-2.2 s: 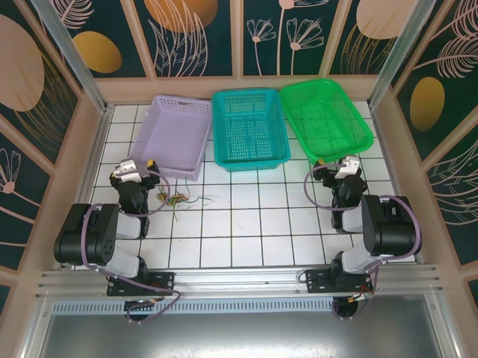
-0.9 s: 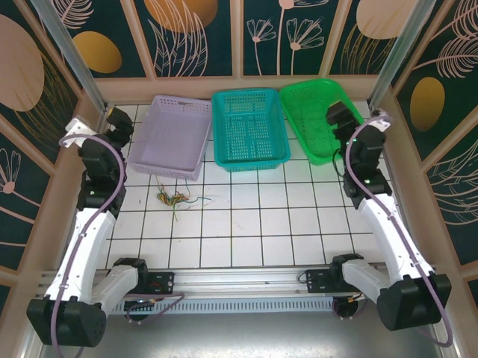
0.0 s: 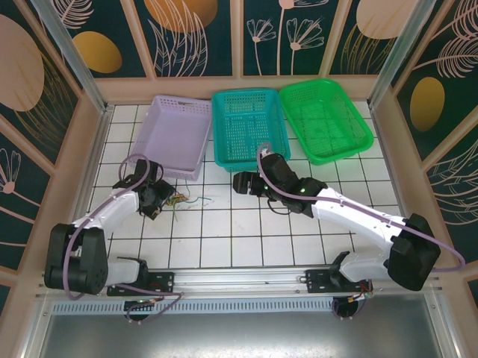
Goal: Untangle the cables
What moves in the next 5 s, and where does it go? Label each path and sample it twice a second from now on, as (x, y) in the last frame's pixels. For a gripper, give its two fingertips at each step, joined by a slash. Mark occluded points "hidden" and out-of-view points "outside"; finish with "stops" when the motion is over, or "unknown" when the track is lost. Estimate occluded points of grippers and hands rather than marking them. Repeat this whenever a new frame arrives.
multicolored cable bundle: (176, 198) (188, 191) (200, 183) (209, 175) (215, 165) (221, 154) (223, 152) (224, 152) (226, 152) (230, 149) (233, 145)
red cable: (176, 199) (188, 192) (201, 183) (210, 175) (216, 165) (223, 154) (224, 152) (226, 153) (230, 153) (233, 150) (236, 144)
robot's left gripper: (158, 210)/(170, 193) (161, 205)/(168, 197) (176, 192)/(177, 191) (203, 171)/(205, 170) (211, 161)/(212, 159) (212, 154)/(213, 152) (212, 155)/(214, 153) (213, 155)/(214, 153) (211, 152)/(212, 150) (218, 148)/(219, 146) (224, 148)/(225, 146)
robot's right gripper: (237, 181)/(258, 182) (236, 182)/(257, 183) (225, 209)/(244, 192) (214, 179)/(237, 166) (233, 174)/(254, 172) (217, 175)/(232, 173) (214, 170)/(229, 169) (216, 168)/(216, 168) (241, 152)/(241, 152) (238, 178)/(256, 174) (225, 165)/(246, 158)

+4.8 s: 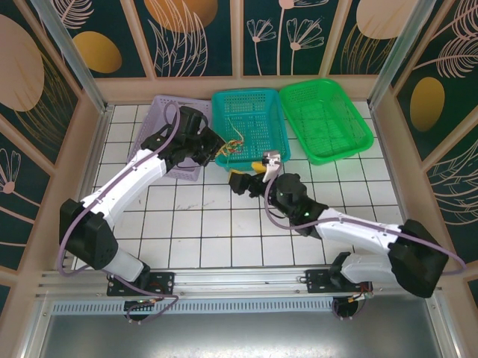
multicolored cable bundle: (232, 145) (234, 144) (236, 142) (237, 140) (238, 137) (240, 135) (243, 133) (244, 131) (241, 132) (241, 129) (240, 123)
red cable: (235, 145) (237, 143) (238, 141) (239, 140) (241, 139) (243, 137) (247, 134) (247, 133) hidden (244, 144) (242, 135)
robot's left gripper: (221, 147)/(223, 145) (226, 147)/(228, 145) (229, 146)/(231, 144) (225, 133)/(226, 131) (227, 156)/(229, 155) (234, 129)/(235, 127) (233, 130)/(235, 128) (233, 130)/(235, 129) (237, 126)/(238, 124) (246, 114)/(247, 113) (243, 110)/(244, 108)
robot's right gripper: (232, 170)/(253, 164) (229, 147)/(249, 143) (234, 134)/(246, 136) (242, 125)/(243, 126) (236, 162)/(236, 163) (270, 131)/(290, 132) (241, 155)/(263, 132) (240, 141)/(254, 124) (240, 141)/(241, 140) (238, 140)/(238, 140) (228, 142)/(241, 135)

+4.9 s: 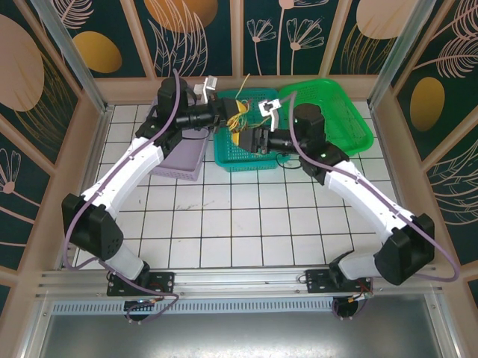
multicolored cable bundle: (240, 123) (239, 121) (240, 119) (239, 121) (239, 124) (236, 131) (231, 134) (228, 132) (230, 135) (232, 148) (232, 148)
red cable: (242, 136) (242, 130) (243, 128) (242, 131) (241, 136) (237, 144) (233, 146) (230, 144) (235, 147) (236, 158) (235, 158)
robot's left gripper: (243, 109)/(244, 108) (238, 110)/(239, 108) (237, 109)/(238, 107) (236, 107)/(237, 105) (242, 112)/(243, 110) (242, 113)/(243, 111) (237, 115)/(238, 114) (230, 115)/(240, 103) (218, 121)/(229, 109) (237, 136)/(242, 132) (236, 133)/(237, 131)
robot's right gripper: (232, 138)/(238, 136) (225, 152)/(253, 132) (225, 141)/(250, 124) (240, 125)/(240, 125) (241, 136)/(242, 135) (234, 143)/(235, 143) (228, 147)/(228, 147) (226, 147)/(227, 147) (232, 154)/(232, 153) (230, 158)/(231, 158) (231, 158)/(233, 159)

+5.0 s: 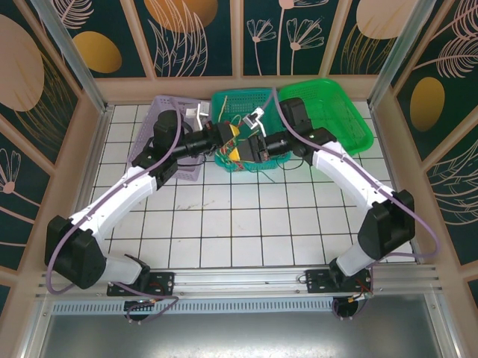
multicolored cable bundle: (232, 148) (228, 140) (228, 136) (231, 140) (233, 142) (234, 147) (237, 150) (239, 149) (238, 153) (236, 156) (235, 182)
red cable: (235, 158) (230, 146) hidden (235, 153) (237, 154) (240, 160) (242, 163) (245, 161) (245, 162) (244, 164) (242, 191)
robot's left gripper: (236, 132)/(237, 131) (232, 128)/(233, 126) (229, 125)/(230, 123) (230, 122)/(231, 121) (227, 122)/(228, 121) (233, 131)/(233, 130) (236, 136)/(237, 135) (227, 146)/(233, 141) (232, 148)/(233, 147) (223, 155)/(224, 155) (220, 166)/(221, 166)
robot's right gripper: (231, 158)/(233, 159) (213, 161)/(234, 146) (224, 146)/(226, 145) (219, 156)/(220, 156) (230, 151)/(241, 151) (235, 153)/(244, 154) (233, 152)/(234, 152) (241, 149)/(241, 149) (244, 151)/(244, 151) (257, 154)/(257, 154) (262, 166)/(262, 166)

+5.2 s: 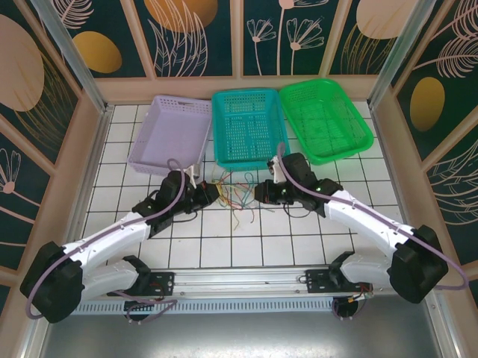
multicolored cable bundle: (234, 195) (231, 204) (231, 205) (231, 204) (230, 206) (229, 207) (229, 202) (229, 199) (229, 203) (229, 205) (230, 200)
red cable: (241, 204) (244, 219) (246, 223) (246, 223) (246, 226) (248, 223) (265, 204) (289, 194) (291, 198) stops
robot's right gripper: (254, 194)/(257, 194) (259, 191)/(270, 192) (264, 205)/(273, 212) (256, 198)/(264, 208) (249, 199)/(260, 208) (250, 217)/(253, 218) (283, 187)/(283, 187) (301, 187)/(301, 188) (302, 182)/(304, 184) (300, 194)/(310, 201) (297, 193)/(304, 202)

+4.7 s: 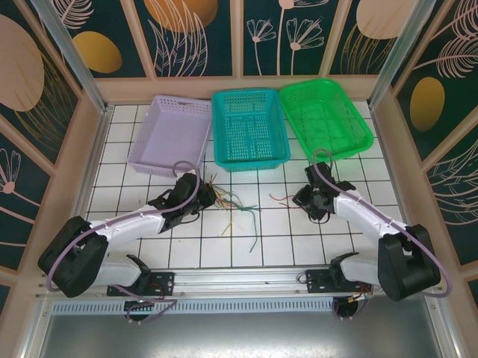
red cable: (290, 202) (290, 201) (293, 203) (297, 200) (296, 201) (291, 190) (285, 175) (279, 160) (274, 158) (272, 153) (274, 143)
robot's left gripper: (213, 193)/(214, 193) (214, 191)/(215, 190) (209, 192)/(217, 184) (221, 166)/(229, 157) (224, 161)/(234, 152) (222, 162)/(231, 153) (241, 159)/(250, 152) (260, 165)/(270, 164) (266, 170)/(269, 170) (267, 166)/(267, 166) (268, 163)/(268, 163)
robot's right gripper: (298, 201)/(307, 210) (295, 194)/(300, 202) (297, 195)/(298, 195) (300, 164)/(301, 165) (299, 193)/(303, 199) (300, 196)/(300, 196) (292, 149)/(292, 149) (278, 147)/(278, 147) (270, 150)/(270, 150) (270, 144)/(282, 154) (280, 155)/(290, 165)

